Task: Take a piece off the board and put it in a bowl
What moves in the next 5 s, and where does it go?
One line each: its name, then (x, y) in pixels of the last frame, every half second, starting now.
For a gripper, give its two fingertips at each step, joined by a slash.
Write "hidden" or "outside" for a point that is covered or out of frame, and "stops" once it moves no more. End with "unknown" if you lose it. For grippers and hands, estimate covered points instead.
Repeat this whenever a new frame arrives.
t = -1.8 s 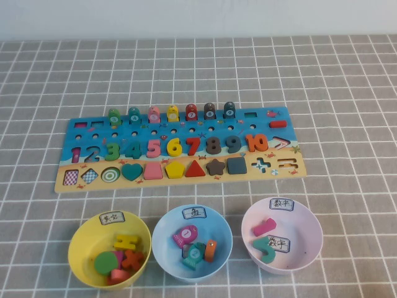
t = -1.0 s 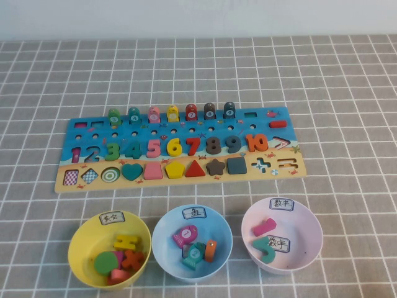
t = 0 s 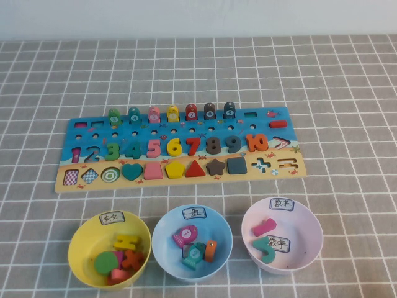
robot's left gripper: outside (12, 240)/(12, 240) (43, 185)/(43, 185) (89, 150)/(89, 150) (108, 135)/(108, 135) (99, 145)/(99, 146) (103, 140)/(102, 156) (109, 141)/(107, 157) (106, 144)/(105, 160) (112, 139)/(111, 161) (113, 135)/(112, 157)

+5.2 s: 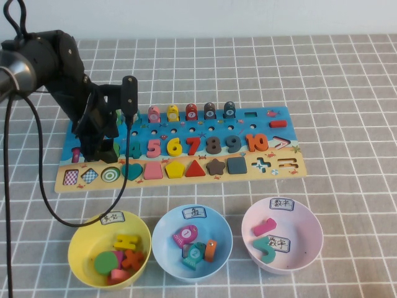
green number 3 piece: (112, 151) (112, 151) (112, 151) (112, 151) (112, 151) (112, 151) (112, 153) (112, 150) (111, 142) (110, 133) (99, 118)
robot's left gripper: (113, 137)/(111, 158) (114, 141)/(113, 161) (114, 142)/(113, 161) (114, 134)/(113, 154) (110, 135)/(110, 155) (115, 140)/(115, 159) (114, 145)/(113, 163) (114, 145)/(114, 159) (115, 140)/(115, 154) (111, 125)/(112, 140) (90, 109)/(105, 117)

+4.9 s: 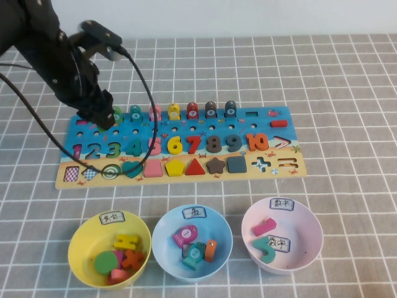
green number 3 piece: (104, 122) (79, 102) hidden hidden hidden hidden hidden (265, 243) stops
robot's left gripper: (94, 113)/(106, 123) (68, 92)/(87, 99) (94, 190)/(113, 202) (176, 204)/(193, 219) (238, 206)/(257, 220) (259, 224)/(277, 236) (260, 232)/(276, 245) (263, 230)/(281, 246) (263, 220)/(278, 233) (210, 202)/(211, 202) (130, 232)/(130, 232)

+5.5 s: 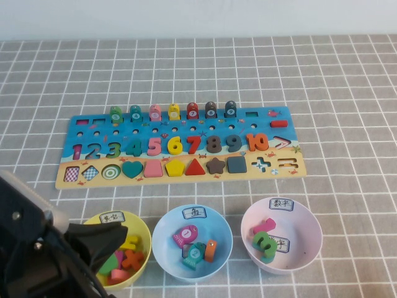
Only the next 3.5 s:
robot's left gripper: (119, 234)/(119, 234) (94, 216)/(94, 216) outside outside outside stops

